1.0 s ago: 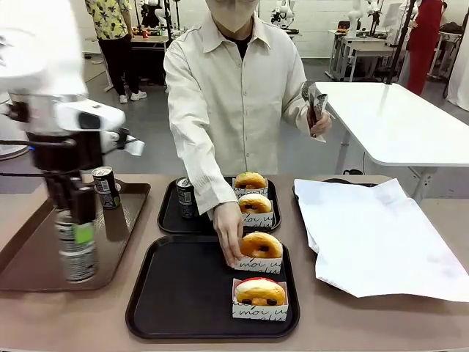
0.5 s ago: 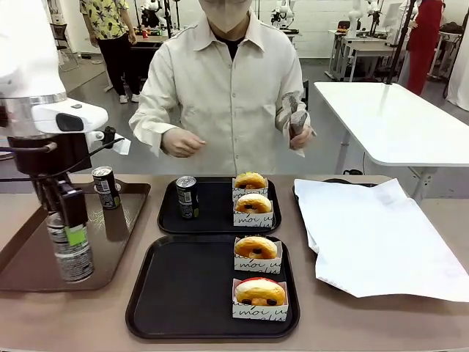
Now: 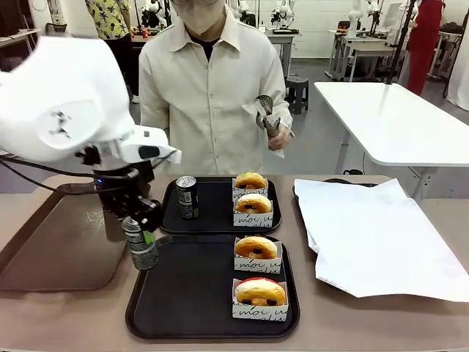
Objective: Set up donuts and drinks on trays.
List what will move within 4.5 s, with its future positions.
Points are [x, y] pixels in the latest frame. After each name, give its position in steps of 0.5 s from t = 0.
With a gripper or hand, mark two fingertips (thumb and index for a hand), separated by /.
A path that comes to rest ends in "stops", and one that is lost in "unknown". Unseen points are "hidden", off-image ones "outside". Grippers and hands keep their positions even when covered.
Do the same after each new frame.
black Pepsi can: [140, 243] [156, 254] [159, 256] stops
metal tongs: [269, 120] [264, 117] [268, 121] [278, 124] [287, 126] stops
hand on the right: [276, 128]/[269, 141] [271, 126]/[263, 138] [274, 130]/[266, 143] [284, 134]/[275, 147] [293, 137]/[284, 150] stops
robot's left gripper: [149, 240]/[130, 230] [172, 254]/[150, 243] [171, 250]/[145, 237] [145, 219]/[115, 211] [121, 204]/[88, 198] [125, 206]/[93, 199] [98, 192]/[67, 198] outside outside outside

